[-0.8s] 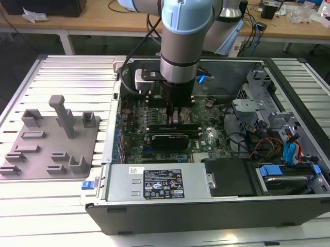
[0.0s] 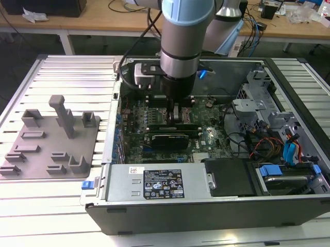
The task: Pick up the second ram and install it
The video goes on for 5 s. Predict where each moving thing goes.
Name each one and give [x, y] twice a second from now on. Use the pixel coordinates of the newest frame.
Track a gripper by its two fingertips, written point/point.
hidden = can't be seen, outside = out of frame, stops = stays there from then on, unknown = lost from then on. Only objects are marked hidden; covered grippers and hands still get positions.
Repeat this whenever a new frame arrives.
gripper: [166, 130]/[167, 134] [170, 123]/[171, 127] [176, 124]/[176, 126] [176, 125]/[176, 125] [177, 125]/[177, 125] [179, 125]/[179, 125] [192, 126]/[192, 126] [192, 127]/[192, 127] [192, 125]/[192, 125] [185, 125]/[185, 125] [176, 125]/[176, 125]

